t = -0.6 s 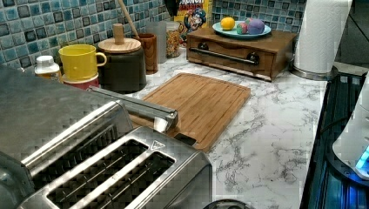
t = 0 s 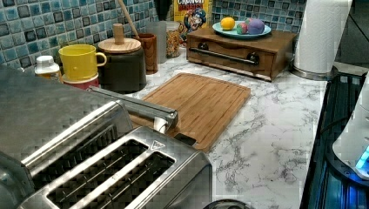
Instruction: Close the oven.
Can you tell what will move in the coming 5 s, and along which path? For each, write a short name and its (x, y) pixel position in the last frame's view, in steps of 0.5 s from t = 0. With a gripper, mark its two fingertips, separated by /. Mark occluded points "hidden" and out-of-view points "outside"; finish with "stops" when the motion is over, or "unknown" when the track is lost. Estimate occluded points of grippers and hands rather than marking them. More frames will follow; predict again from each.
black robot gripper: (162, 20)/(165, 21) (151, 29)/(155, 30) (140, 38)/(144, 39) (150, 71)/(154, 73) (141, 89)/(145, 91) (138, 101)/(142, 103) (138, 103)/(142, 105) (137, 104)/(142, 106) (136, 104)/(141, 106) (135, 103)/(140, 106) (133, 94)/(138, 96)

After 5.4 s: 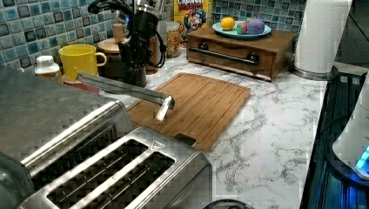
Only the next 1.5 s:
toaster oven door with metal handle: (118, 108) (111, 104) (98, 103) (86, 106)
black robot gripper: (128, 88)/(133, 89) (115, 80)/(121, 82) (92, 78)/(98, 80) (76, 90)/(82, 92)

